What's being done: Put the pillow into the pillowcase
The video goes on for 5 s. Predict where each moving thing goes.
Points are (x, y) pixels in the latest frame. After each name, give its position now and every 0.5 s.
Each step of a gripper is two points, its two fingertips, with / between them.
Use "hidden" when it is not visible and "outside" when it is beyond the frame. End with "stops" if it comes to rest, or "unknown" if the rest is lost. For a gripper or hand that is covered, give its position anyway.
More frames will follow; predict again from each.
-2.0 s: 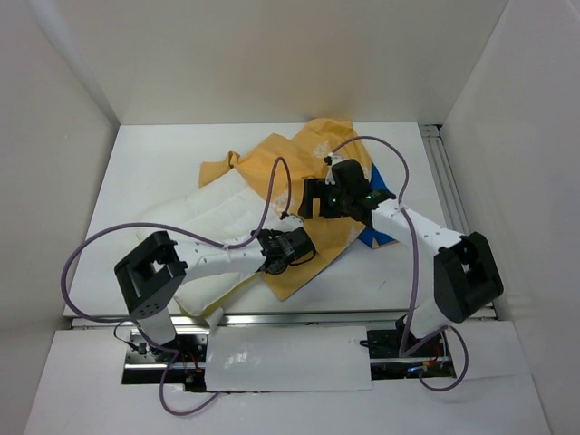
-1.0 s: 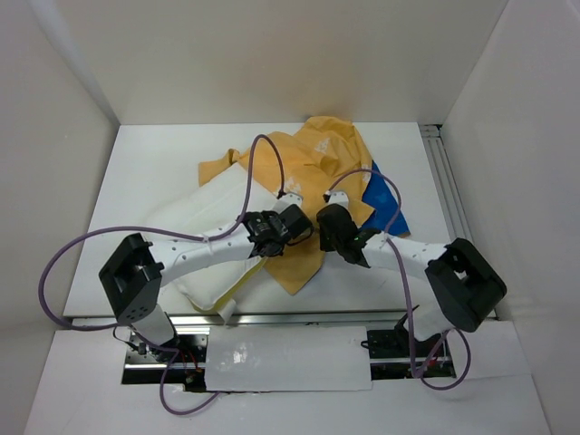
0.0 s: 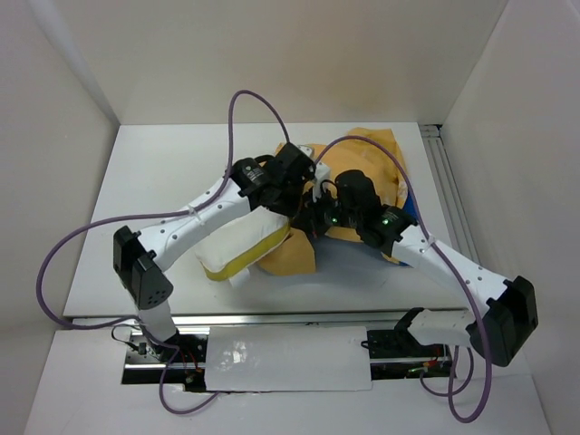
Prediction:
white pillow with yellow trim: (253, 224) (253, 229) (253, 230) (253, 231) (253, 228) (251, 219) (253, 220) (251, 235) stops
orange and blue pillowcase: (342, 193) (335, 203) (334, 205) (335, 205) (330, 203) (316, 198) (310, 189) (313, 201) (311, 202) stops
robot's left gripper: (292, 210)/(292, 210) (254, 229)/(283, 236) (201, 206)/(229, 196) (213, 215)/(228, 210) (226, 208)/(226, 208) (234, 171)/(234, 171) (230, 172)/(230, 172) (204, 217)/(231, 206) (232, 222)/(261, 223) (260, 258)/(284, 273) (273, 264)/(273, 264)
robot's right gripper: (290, 224)/(290, 224) (299, 250)/(319, 232) (282, 190)/(310, 178) (269, 159)/(291, 146) (281, 158)/(281, 158) (236, 144)/(236, 144) (228, 148)/(228, 148) (221, 180)/(247, 163) (286, 191)/(317, 183) (321, 252)/(350, 244) (317, 274)/(344, 265)

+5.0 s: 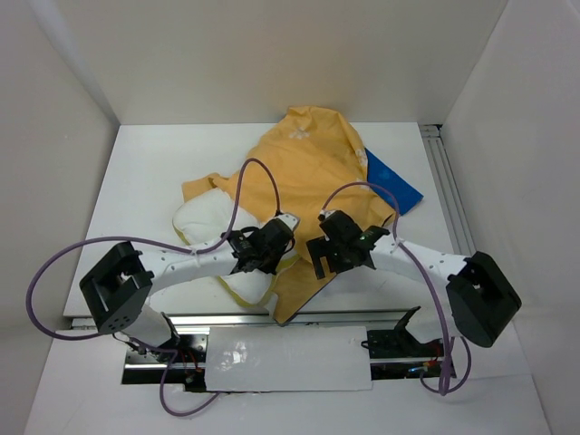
white pillow with yellow trim: (247, 236) (250, 234) (268, 215) (280, 193) (290, 208) (291, 217) (291, 217) (291, 217) (291, 217) (292, 217) (291, 201)
orange and blue pillowcase: (307, 202) (307, 201) (315, 189) (330, 190) (344, 201) (340, 213) (340, 213) (340, 213) (340, 213) (337, 209) (307, 187)
robot's left gripper: (273, 264)/(273, 264) (277, 261)/(277, 261) (298, 222)/(298, 222) (294, 186)/(294, 186) (289, 222)/(309, 223) (225, 238)/(254, 232) (219, 226)/(242, 213) (245, 216)/(245, 216) (246, 216)/(246, 216) (250, 215)/(250, 215) (254, 200)/(254, 200)
robot's right gripper: (317, 274)/(344, 265) (327, 269)/(327, 269) (312, 231)/(312, 231) (305, 223)/(305, 223) (309, 245)/(320, 238) (301, 243)/(325, 232) (261, 184)/(284, 172) (245, 169)/(267, 159) (261, 167)/(262, 167) (252, 156)/(252, 156) (225, 136)/(225, 136)

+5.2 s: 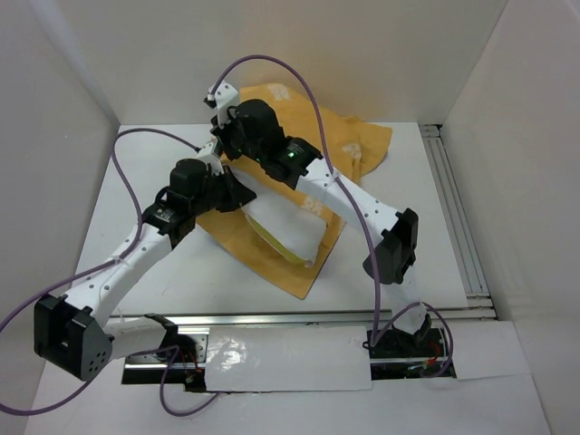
white pillow with yellow trim: (291, 194) (281, 187) (274, 190) (271, 196) (265, 197) (261, 198) (261, 198) (261, 198) (262, 195) (272, 182) (274, 184)
orange and blue pillowcase: (294, 177) (278, 169) (274, 170) (277, 178) (277, 181) (276, 183) (276, 183) (277, 183) (277, 182) (283, 183) (285, 192)
robot's left gripper: (255, 194)/(255, 194) (236, 196)/(236, 196) (219, 201)/(242, 190) (214, 227)/(239, 219) (249, 237)/(275, 247) (259, 253)/(283, 267) (275, 254)/(275, 254) (275, 252)/(275, 252) (275, 251)/(275, 251) (295, 197)/(295, 197) (293, 195)/(293, 195)
robot's right gripper: (216, 138)/(216, 138) (208, 144)/(208, 144) (194, 155)/(220, 139) (251, 169)/(281, 158) (327, 200)/(358, 201) (331, 229)/(358, 231) (315, 244)/(341, 238) (307, 233)/(332, 227) (317, 216)/(317, 216) (311, 189)/(311, 189) (307, 207)/(307, 207)

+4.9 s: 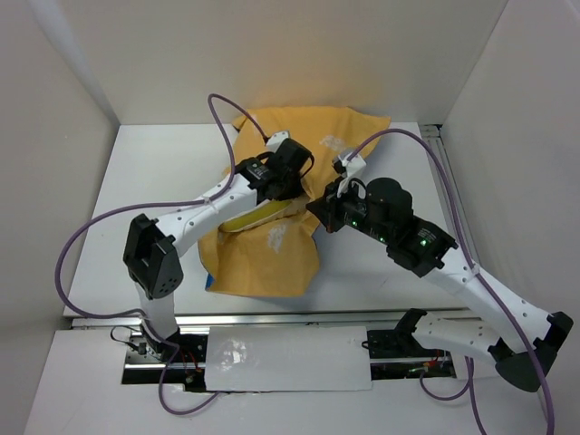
white pillow with yellow trim: (275, 182) (267, 196) (265, 199) (264, 199) (279, 189) (279, 187) (279, 187) (284, 185) (292, 184) (296, 185) (305, 189)
orange and blue pillowcase: (286, 191) (277, 199) (275, 200) (275, 200) (295, 194) (302, 194) (303, 194) (310, 194) (318, 198) (320, 199) (331, 202)
robot's left gripper: (294, 190)/(294, 190) (246, 238)/(271, 235) (205, 252)/(227, 240) (210, 230)/(211, 229) (232, 185)/(232, 185) (183, 197)/(206, 183) (173, 236)/(191, 221) (203, 226)/(215, 220) (242, 213)/(253, 211) (257, 221)/(275, 219) (270, 228)/(291, 223)
robot's right gripper: (306, 205)/(306, 205) (297, 231)/(316, 215) (284, 203)/(313, 191) (287, 170)/(310, 166) (322, 181)/(345, 182) (257, 188)/(283, 171) (232, 213)/(249, 192) (257, 188)/(257, 187) (262, 176)/(263, 176) (268, 181)/(268, 180) (276, 186)/(277, 186)

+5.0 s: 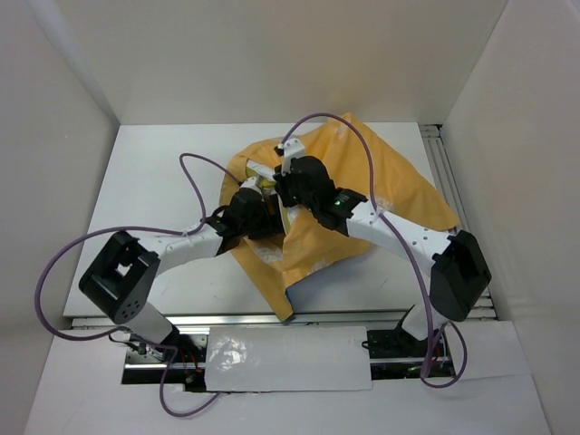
white pillow with yellow trim: (305, 189) (313, 187) (316, 191) (319, 200) (315, 195) (314, 194) (317, 193) (318, 194) (317, 195) (312, 194) (308, 196)
orange and blue pillowcase: (332, 202) (338, 205) (340, 210) (341, 216) (333, 215) (331, 213) (337, 211) (338, 212) (338, 212) (331, 212) (324, 214)
robot's left gripper: (270, 228)/(291, 223) (288, 222)/(289, 222) (256, 211)/(256, 211) (247, 220)/(247, 220) (277, 223)/(284, 224) (265, 223)/(286, 216) (274, 218)/(276, 218) (230, 212)/(230, 212) (237, 213)/(237, 213) (269, 224)/(279, 224) (255, 235)/(280, 227)
robot's right gripper: (276, 186)/(277, 186) (285, 182)/(286, 182) (286, 184)/(287, 183) (293, 197)/(294, 197) (284, 190)/(285, 189) (282, 191)/(283, 190) (284, 190)/(285, 190) (292, 187)/(293, 186) (291, 190)/(292, 190) (282, 188)/(283, 188) (276, 192)/(277, 191)

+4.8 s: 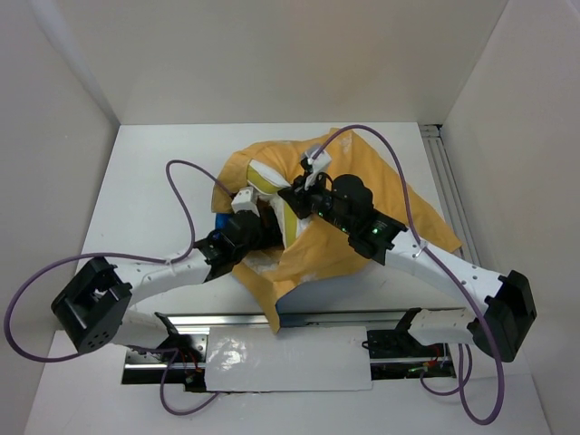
white pillow with yellow trim: (309, 195) (305, 197) (303, 197) (303, 197) (303, 194) (299, 187) (297, 182) (298, 182) (299, 182) (293, 183) (287, 183)
orange and blue pillowcase: (325, 213) (323, 215) (320, 214) (321, 212) (322, 210) (320, 204) (318, 201) (318, 198) (318, 197) (304, 200) (288, 201)
robot's left gripper: (262, 231)/(284, 228) (247, 231)/(273, 222) (246, 236)/(272, 232) (259, 264)/(281, 261) (239, 225)/(265, 217) (239, 218)/(262, 211) (242, 202)/(265, 197) (247, 207)/(269, 200) (253, 201)/(253, 201) (227, 197)/(227, 197) (206, 204)/(206, 204)
robot's right gripper: (279, 189)/(280, 189) (275, 192)/(276, 191) (273, 192)/(274, 191) (273, 193)/(274, 192) (274, 191)/(275, 191) (271, 175)/(272, 175) (272, 172)/(273, 171) (274, 172)/(275, 171) (277, 173)/(278, 173) (278, 172)/(279, 172) (281, 171)/(282, 170)

